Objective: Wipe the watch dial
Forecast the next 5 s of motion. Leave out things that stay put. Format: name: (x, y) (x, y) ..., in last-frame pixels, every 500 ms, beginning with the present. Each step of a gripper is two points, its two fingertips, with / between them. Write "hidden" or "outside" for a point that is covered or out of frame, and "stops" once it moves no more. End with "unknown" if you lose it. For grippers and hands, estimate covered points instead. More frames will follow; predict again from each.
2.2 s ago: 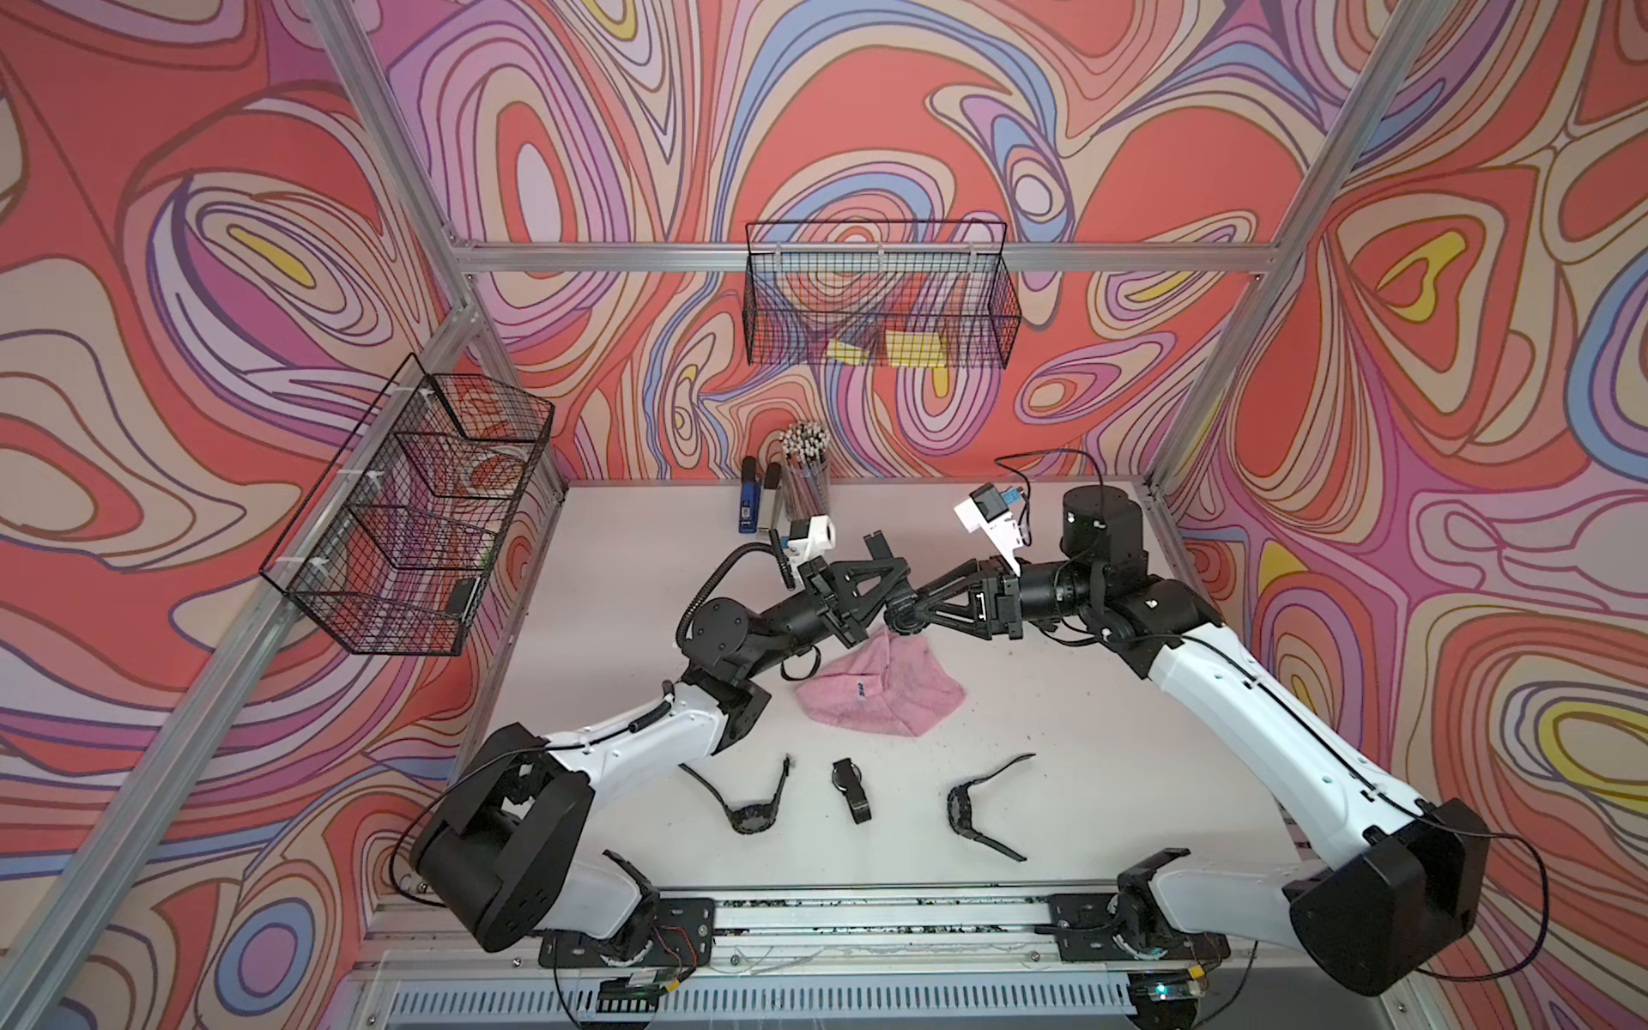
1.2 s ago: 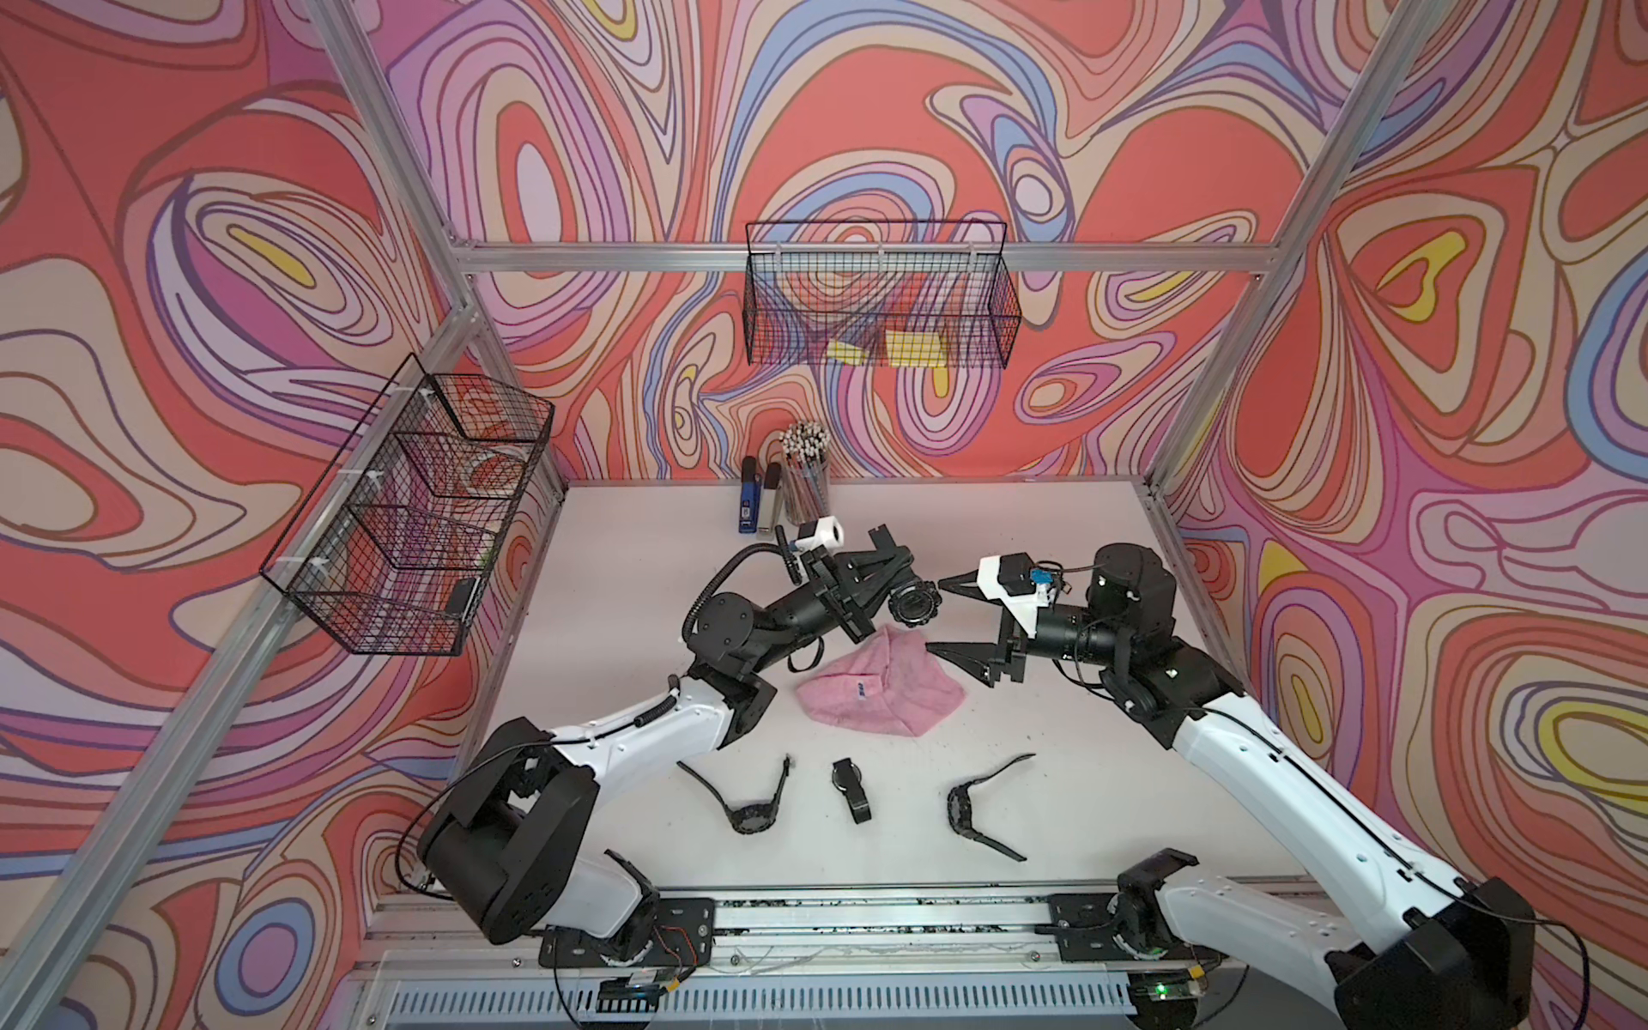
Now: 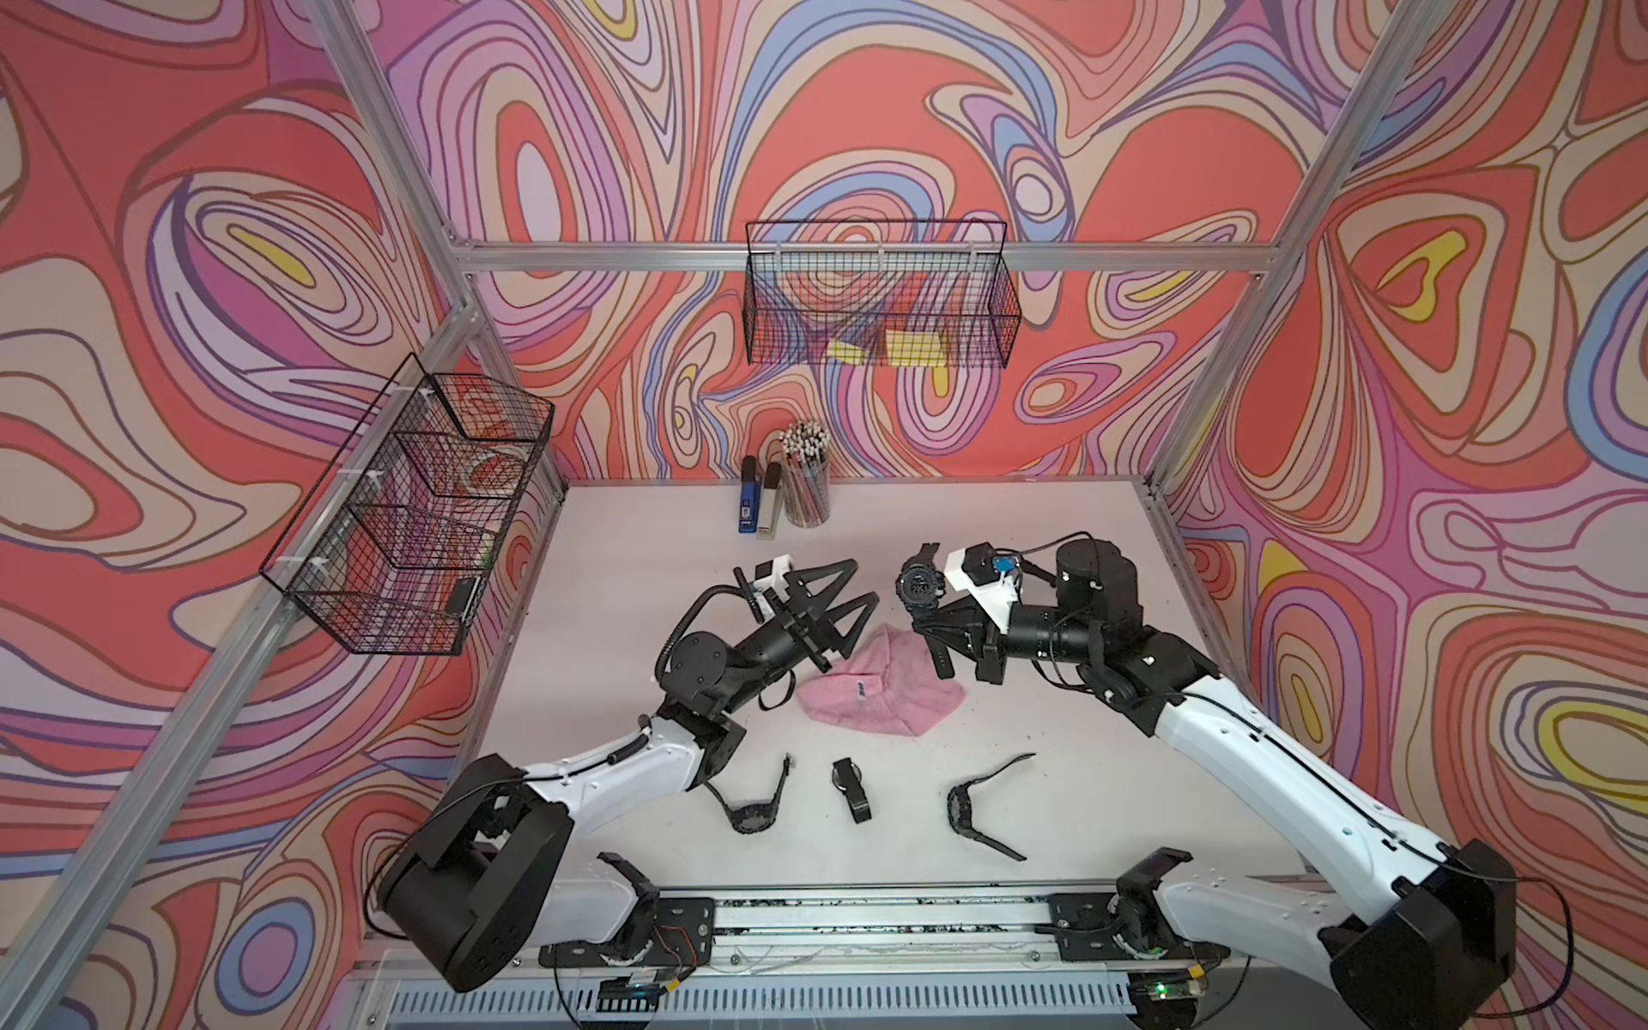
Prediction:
black wristwatch: (924, 600) (989, 610) (1015, 621) stops
robot's left gripper: (875, 596)/(856, 566) (831, 615)/(821, 588) (822, 632)/(824, 609) (820, 637)/(824, 615) (819, 640)/(823, 618) (810, 661)/(821, 640) (756, 720)/(786, 708) (737, 775)/(775, 776) (744, 792)/(784, 800) (759, 801)/(791, 812) (766, 808)/(786, 820)
robot's right gripper: (914, 625)/(915, 623) (980, 614)/(982, 614) (1013, 634)/(1015, 634) (1004, 660)/(1006, 659) (1000, 654)/(1004, 652) (991, 657)/(1026, 640) (996, 601)/(1058, 589) (954, 636)/(1009, 625) (947, 646)/(999, 634) stops

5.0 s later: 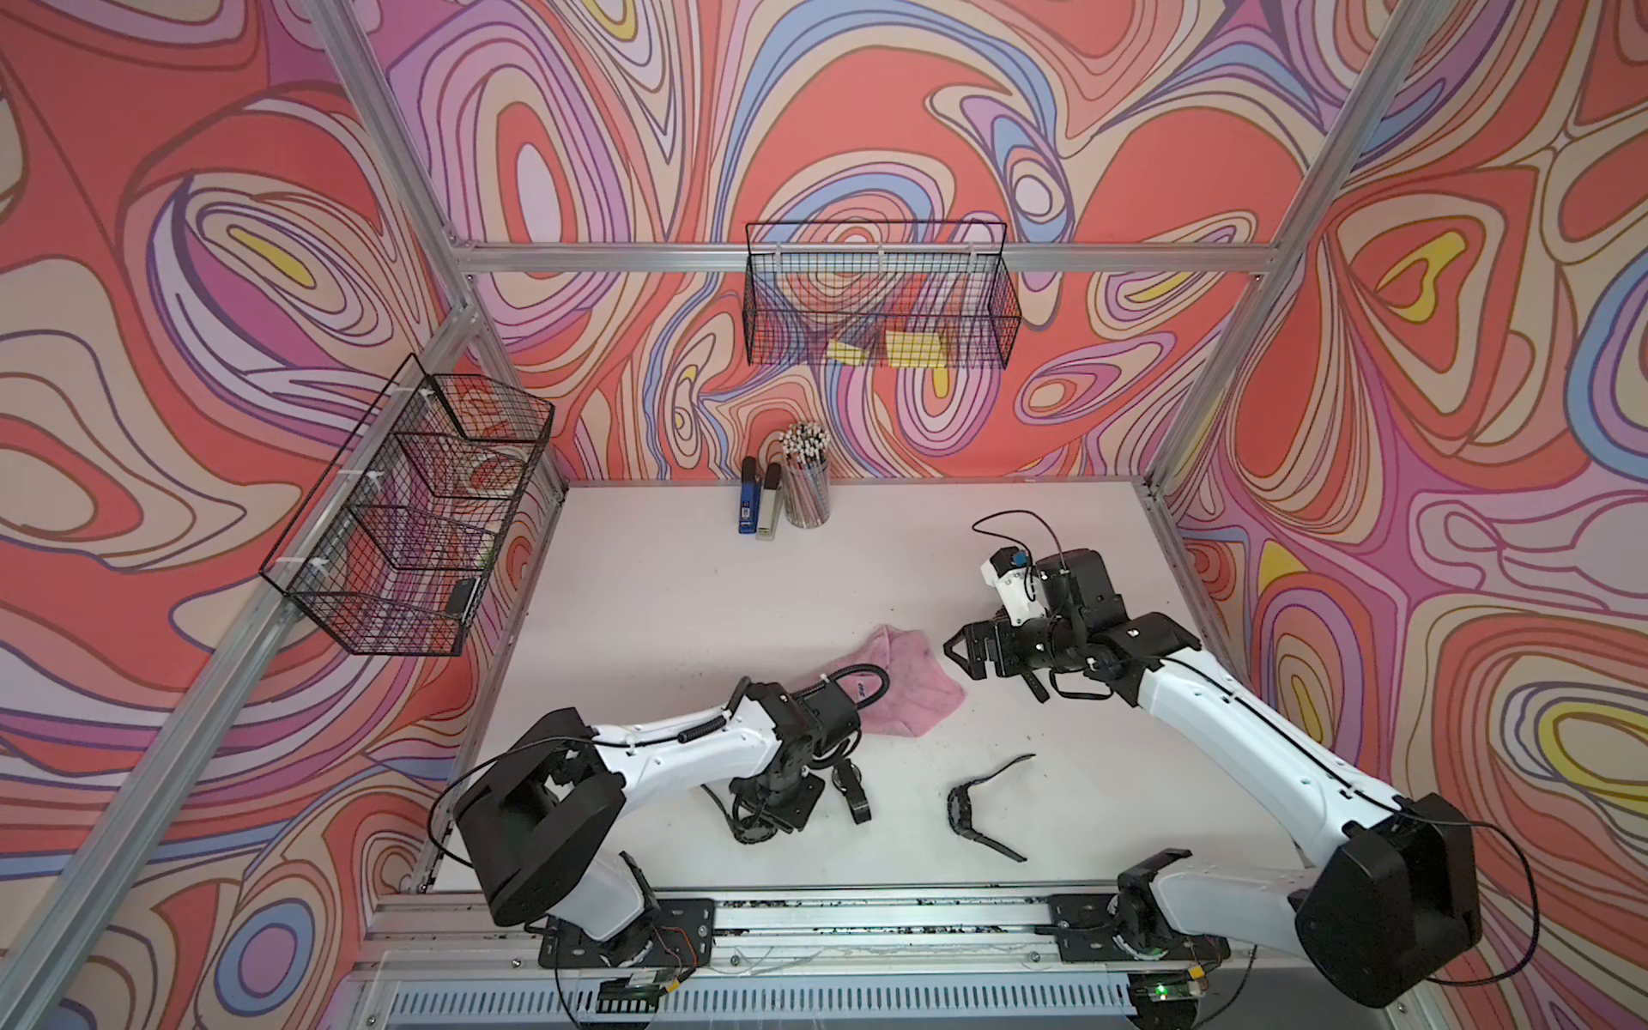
black wristwatch: (749, 819) (747, 824) (754, 785) (773, 688) (781, 679) (780, 673) (778, 670) (777, 673) (775, 672) (773, 657) (771, 642)
pink cloth: (883, 685) (883, 685) (883, 685) (883, 685) (879, 691) (878, 693) (878, 693) (879, 685) (877, 660) (848, 687) (818, 715)
robot's left gripper: (766, 808)/(786, 820) (773, 823)/(776, 825) (803, 777)/(808, 779) (776, 660)/(777, 657) (778, 646)/(777, 643) (772, 641)/(771, 638) (769, 641)/(768, 637) (769, 643)/(768, 639) (766, 644)/(765, 641) (779, 623)/(778, 619) (779, 610)/(778, 607)
robot's right gripper: (946, 649)/(997, 638) (946, 652)/(998, 640) (945, 656)/(994, 644) (867, 686)/(908, 663) (850, 697)/(866, 686) (854, 691)/(855, 690) (852, 715)/(867, 703) (862, 707)/(864, 706) (879, 648)/(880, 647) (840, 656)/(840, 655) (789, 650)/(790, 649)

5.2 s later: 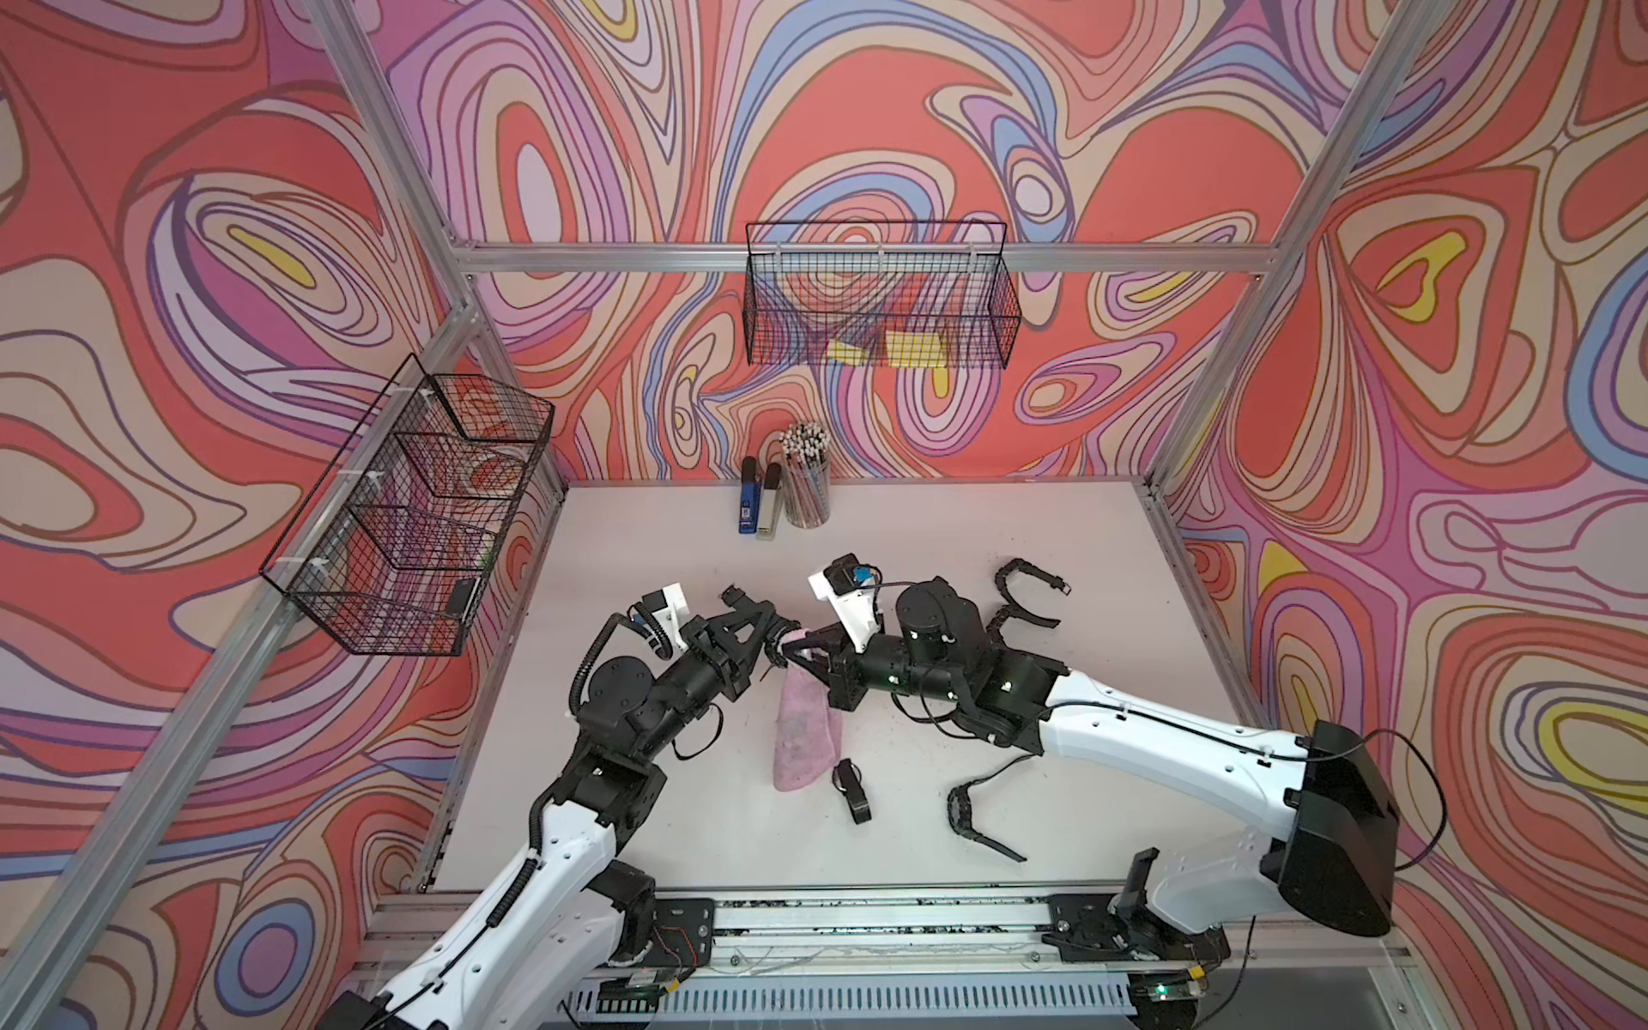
black wristwatch: (770, 636) (760, 630) (757, 631) (760, 631) (757, 623) (760, 626) (770, 628) (788, 641) (808, 646) (824, 637) (829, 635)
pink cloth: (806, 726) (806, 718) (801, 716) (803, 718) (811, 698) (811, 711) (816, 706) (842, 687) stops
robot's left gripper: (772, 609)/(772, 606) (761, 603)/(761, 600) (756, 604)/(756, 602) (761, 608)/(761, 605) (755, 597)/(754, 594) (756, 601)/(755, 599) (766, 601)/(764, 598) (775, 611)/(773, 609) (801, 622)/(799, 620) (827, 607)/(825, 605) (826, 605)/(824, 603)
robot's right gripper: (786, 647)/(787, 646) (780, 630)/(781, 629) (768, 648)/(769, 647) (784, 648)/(785, 647) (779, 619)/(781, 617) (777, 640)/(778, 639) (786, 632)/(787, 631) (857, 601)/(858, 600) (842, 667)/(886, 640) (878, 685)/(891, 626) (872, 694)/(866, 627)

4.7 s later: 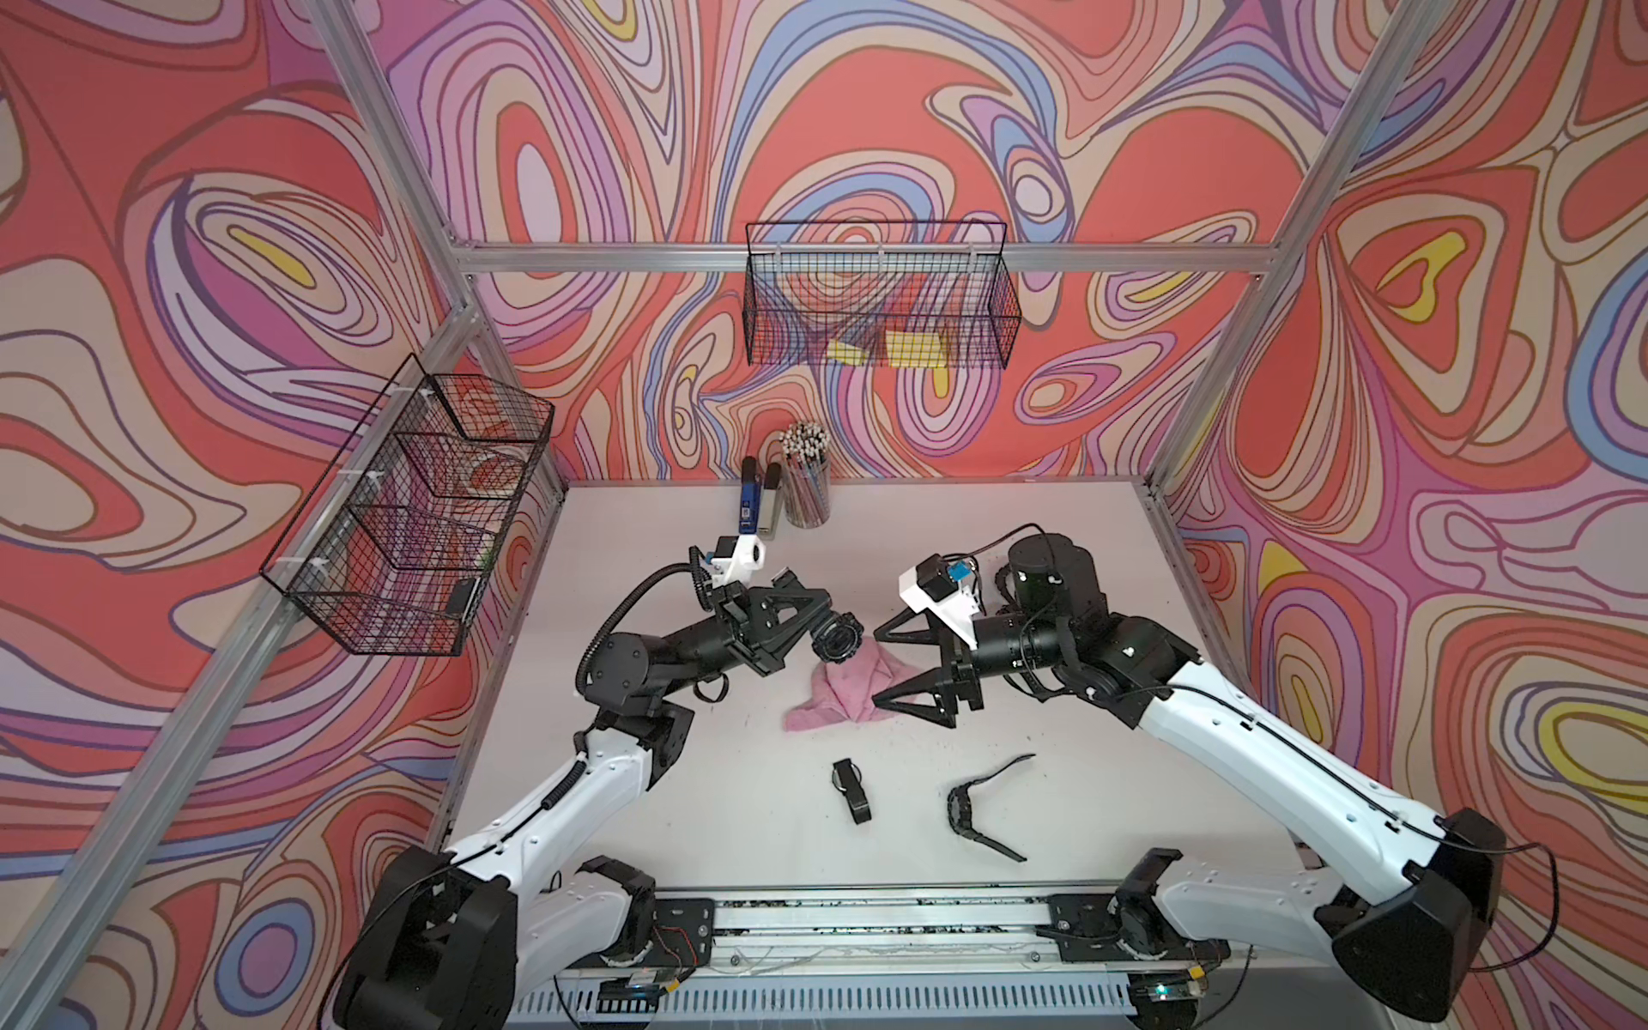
black wristwatch: (829, 631) (829, 636) (829, 637) (827, 643) (827, 649) (823, 655) (821, 660) (824, 664) (829, 669) (821, 662) (798, 649)
robot's left gripper: (829, 601)/(827, 598) (826, 605)/(824, 603) (825, 603)/(823, 600) (827, 605)/(825, 602) (825, 602)/(823, 599) (822, 626)/(802, 606) (833, 645)/(825, 631) (840, 644)/(833, 630) (835, 633)/(834, 632) (826, 631)/(823, 628) (793, 616)/(791, 614)
robot's right gripper: (875, 699)/(877, 638) (863, 682)/(855, 617) (844, 673)/(835, 639) (843, 678)/(837, 658) (837, 676)/(836, 674) (836, 682)/(835, 678) (829, 683)/(828, 679) (837, 694)/(835, 690) (845, 697)/(843, 692) (849, 711)/(844, 653) (860, 642)/(903, 617)

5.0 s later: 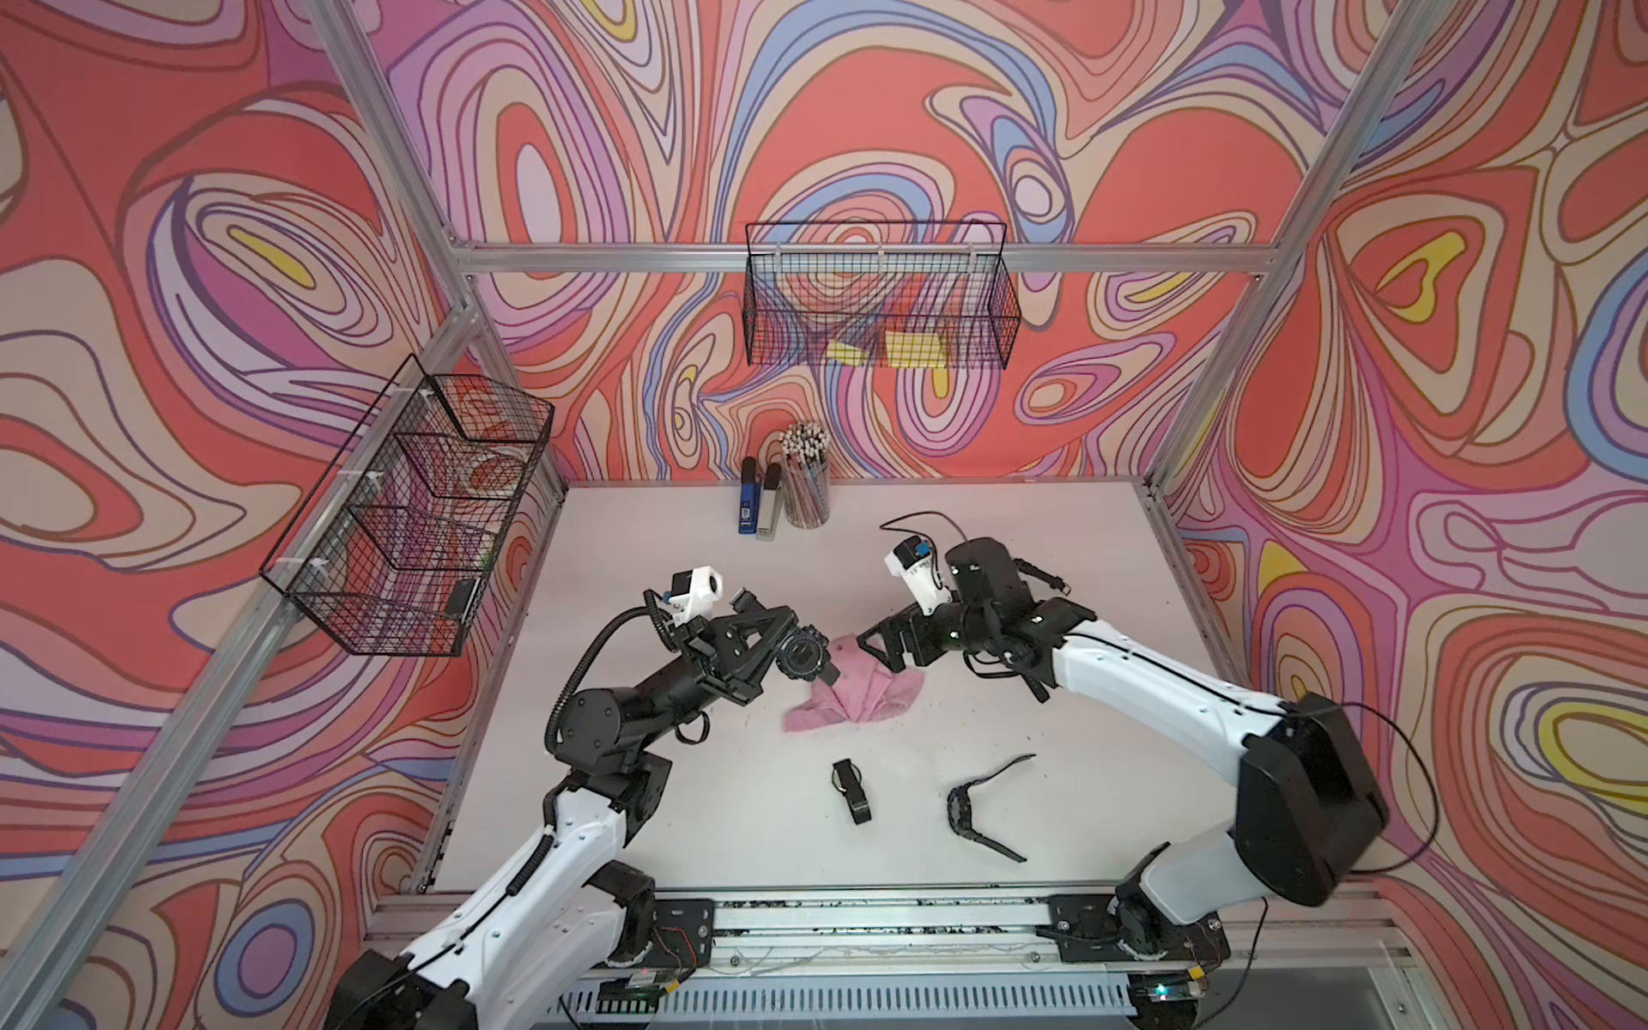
black wristwatch: (798, 649) (792, 653) (793, 643) (778, 628) (756, 624) (762, 621) (758, 615) (750, 608) (739, 605) (750, 609) (761, 612)
pink cloth: (852, 682) (855, 670) (862, 609) (803, 606) (786, 612) (801, 619) (799, 615) (789, 608) (775, 597) (786, 605) (797, 613)
robot's left gripper: (793, 616)/(791, 614) (786, 621)/(783, 619) (794, 614)/(792, 612) (780, 597)/(779, 595) (778, 603)/(777, 600) (772, 594)/(771, 591) (764, 581)/(763, 578) (762, 580)/(760, 577) (756, 576)/(754, 573) (756, 578)/(754, 574) (770, 587)/(768, 584)
robot's right gripper: (860, 642)/(903, 617) (858, 689)/(866, 686) (878, 595)/(881, 594) (804, 607)/(806, 605) (782, 641)/(784, 638) (801, 623)/(804, 621) (777, 621)/(780, 619) (785, 608)/(788, 606) (770, 609)/(772, 607) (776, 596)/(779, 594) (796, 612)/(799, 611)

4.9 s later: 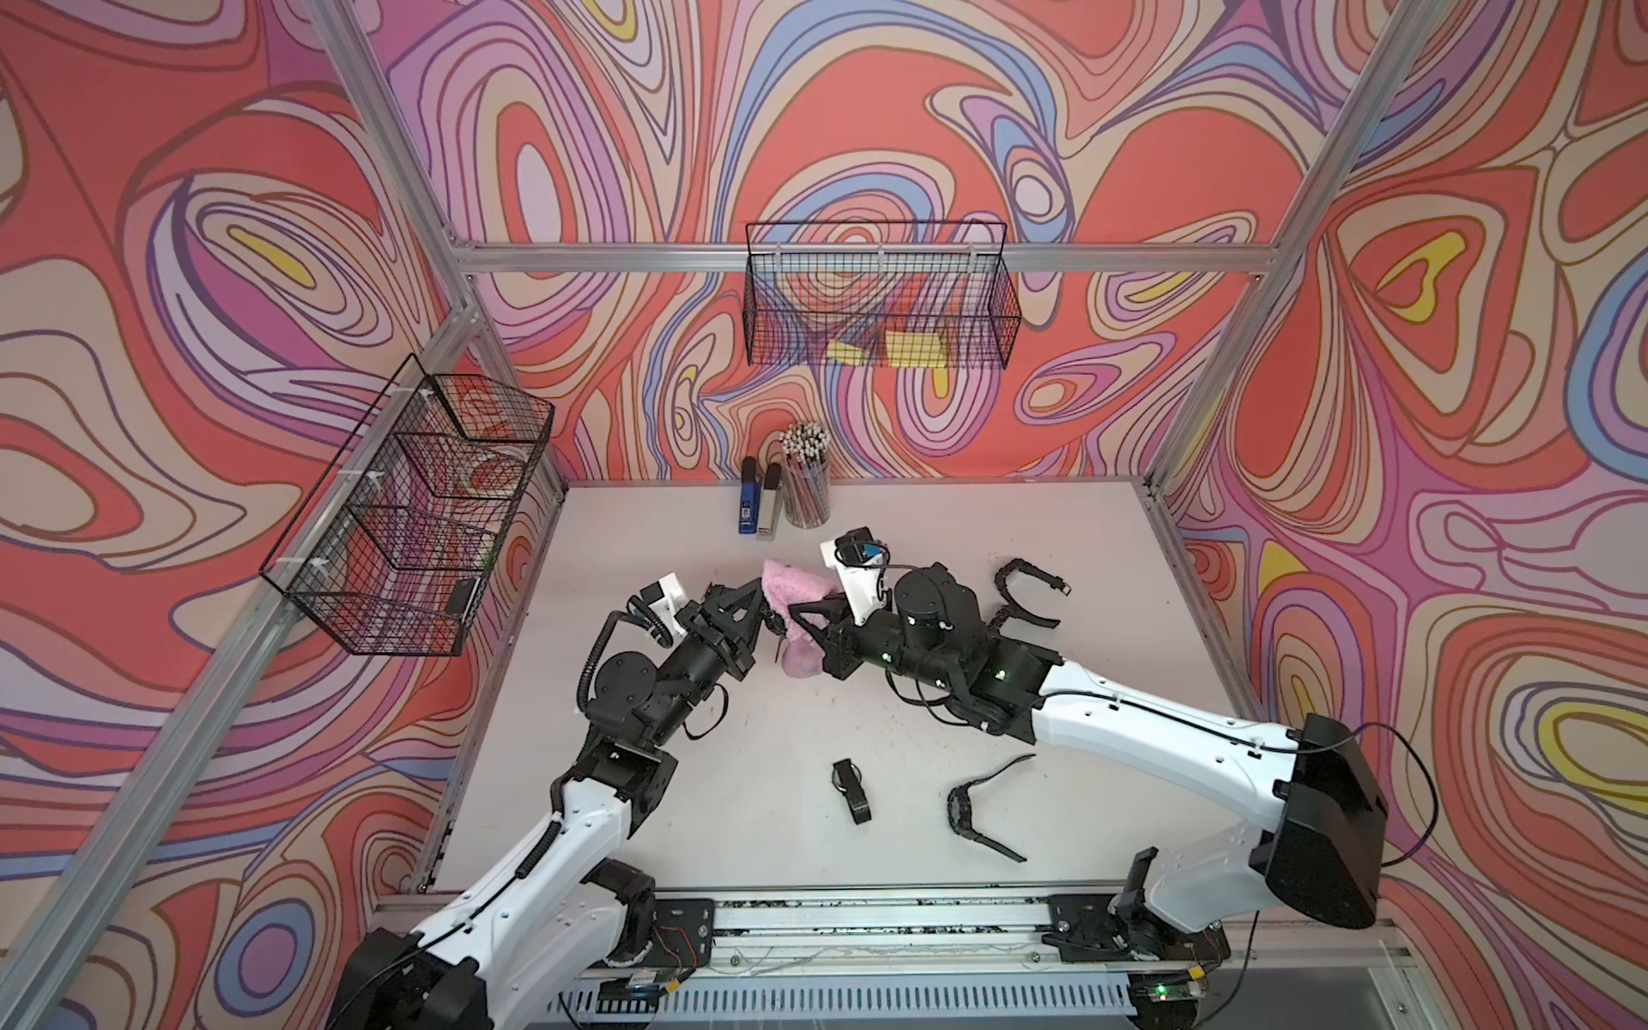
black wristwatch: (762, 613) (754, 610) (759, 610) (773, 607) (795, 602) (807, 607) (810, 620) (812, 632) (816, 627) (837, 609) (882, 600)
pink cloth: (798, 613) (793, 615) (795, 613) (814, 613) (843, 650) (862, 685) (866, 695) stops
robot's left gripper: (767, 585)/(766, 582) (767, 584)/(765, 581) (761, 581)/(759, 578) (761, 582)/(760, 579) (780, 581)/(779, 578) (810, 570)/(808, 568) (816, 585)/(813, 583) (812, 598)/(809, 597) (814, 606)/(803, 600) (797, 643)/(783, 630) (773, 677)/(780, 666)
robot's right gripper: (793, 609)/(796, 607) (783, 622)/(786, 620) (783, 613)/(786, 611) (795, 602)/(798, 600) (862, 640)/(864, 638) (851, 694)/(885, 642) (862, 691)/(875, 609) (833, 681)/(828, 623) (828, 661)/(828, 658) (859, 606)/(860, 605) (904, 604)/(906, 603)

